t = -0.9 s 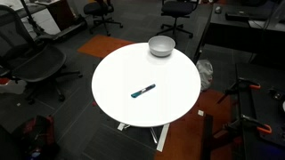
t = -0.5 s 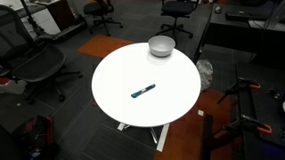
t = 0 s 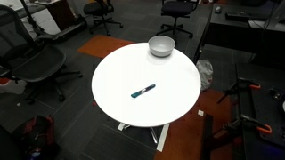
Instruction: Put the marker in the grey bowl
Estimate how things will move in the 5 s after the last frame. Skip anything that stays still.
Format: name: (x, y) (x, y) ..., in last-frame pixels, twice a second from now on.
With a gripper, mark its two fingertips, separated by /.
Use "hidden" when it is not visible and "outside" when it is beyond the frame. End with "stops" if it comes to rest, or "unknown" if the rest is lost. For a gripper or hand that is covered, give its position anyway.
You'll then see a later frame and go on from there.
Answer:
teal marker: (143, 91) (143, 91) (143, 91) (143, 91) (143, 91) (143, 91) (143, 91) (143, 91) (143, 89) (140, 86) (142, 73)
gripper: outside outside/(227, 4) (186, 19)/(202, 32) (159, 41)/(175, 53) (147, 60)/(162, 71) (142, 72)/(155, 82) (137, 79)/(149, 89) (134, 83)/(144, 93) (133, 86)/(141, 94) (135, 87)/(137, 90) (134, 82)/(135, 85)

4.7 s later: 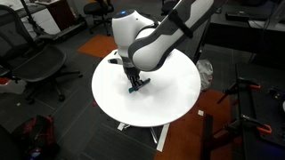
teal marker: (139, 85) (143, 67) (147, 48) (151, 30) (158, 23) (165, 22) (165, 30) (163, 36) (162, 42) (160, 47) (160, 48)
gripper: (135, 87)/(137, 90) (134, 76)/(135, 79) (136, 52)/(136, 54) (145, 29)/(144, 31) (154, 20)/(152, 21) (162, 19)/(159, 20) (163, 27)/(160, 28) (162, 34)/(160, 35) (163, 34)/(156, 36) (166, 25)/(153, 28) (174, 17)/(161, 20)

